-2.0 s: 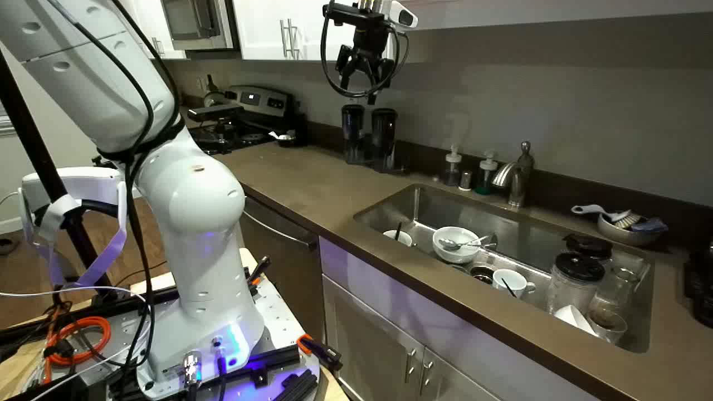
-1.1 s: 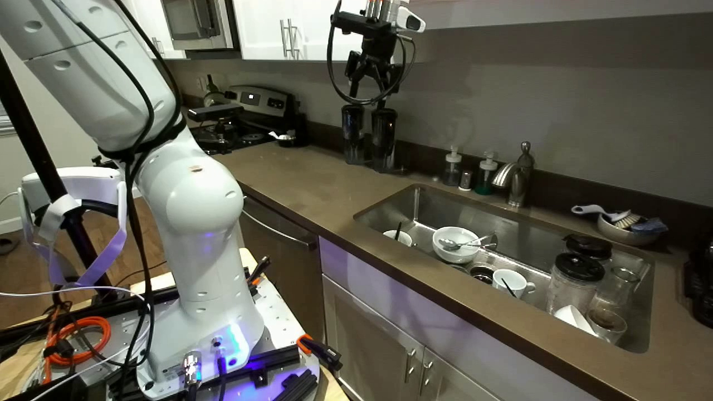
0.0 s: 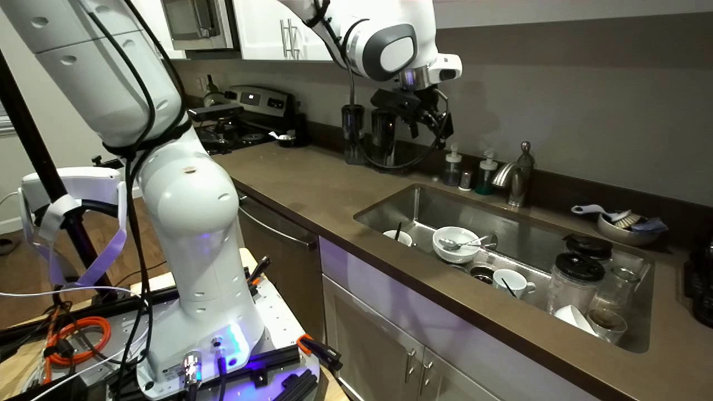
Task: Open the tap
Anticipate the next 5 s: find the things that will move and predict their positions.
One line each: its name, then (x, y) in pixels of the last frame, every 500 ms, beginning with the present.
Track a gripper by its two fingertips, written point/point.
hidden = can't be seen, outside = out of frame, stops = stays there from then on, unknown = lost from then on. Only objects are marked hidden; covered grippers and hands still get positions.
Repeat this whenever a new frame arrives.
gripper: (440, 148)/(416, 138) (486, 137)/(460, 131) (497, 140)/(473, 132) (496, 145)/(473, 134) (529, 126)/(503, 119) (526, 136)/(507, 129) (515, 139)/(508, 137) (505, 140)/(504, 139) (495, 144)/(495, 144) (529, 143)/(528, 143) (530, 146)/(529, 145)

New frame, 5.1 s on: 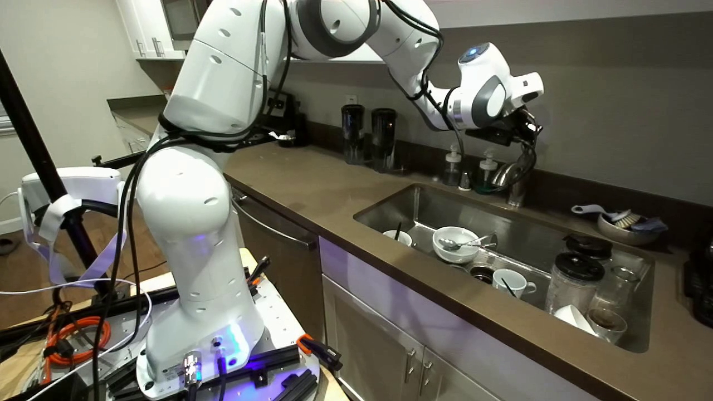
gripper: (531, 146)/(529, 146) (532, 149)/(531, 149) (528, 151)/(527, 151) (526, 152)/(525, 151) (525, 151)/(524, 150) (524, 150)/(523, 150) (526, 148)/(525, 147) (527, 138)/(526, 137) (526, 136)/(526, 135) (527, 136)/(526, 135) (520, 135)/(519, 135)

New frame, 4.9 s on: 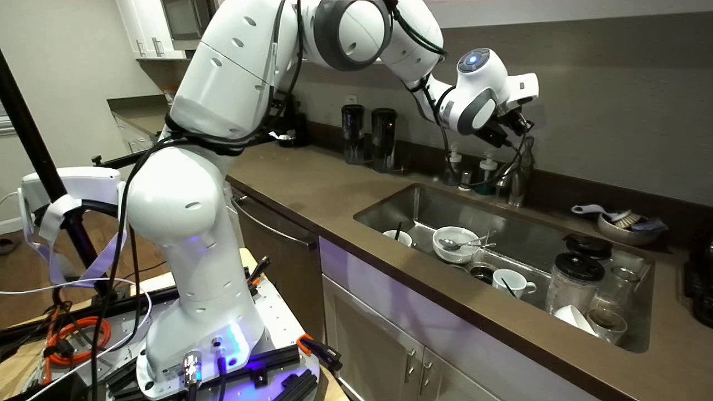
gripper: (522, 133)/(521, 133) (521, 145)/(520, 144) (528, 147)/(527, 147) (529, 144)/(528, 143) (536, 138)/(535, 138) (545, 139)/(544, 139) (529, 149)/(528, 149) (528, 146)/(527, 145) stops

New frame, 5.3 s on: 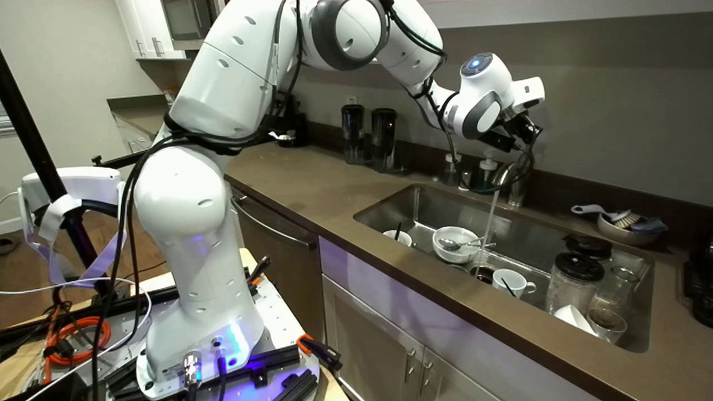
gripper: (530, 141)/(529, 141) (528, 141)/(528, 140) (526, 140)/(525, 140) (528, 139)/(527, 139) (538, 130)/(537, 130) (550, 130)/(549, 130) (545, 135)/(544, 135) (546, 132)/(546, 132) (542, 141)/(541, 141) (543, 139)/(542, 139) (535, 137)/(534, 137)

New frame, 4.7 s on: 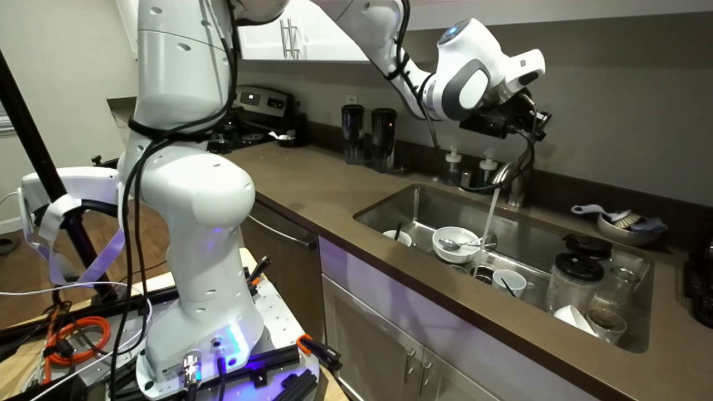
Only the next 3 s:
gripper: (542, 138)/(541, 138) (532, 137)/(531, 136) (509, 132)/(508, 132) (481, 123)/(480, 123) (464, 128)/(463, 128) stops

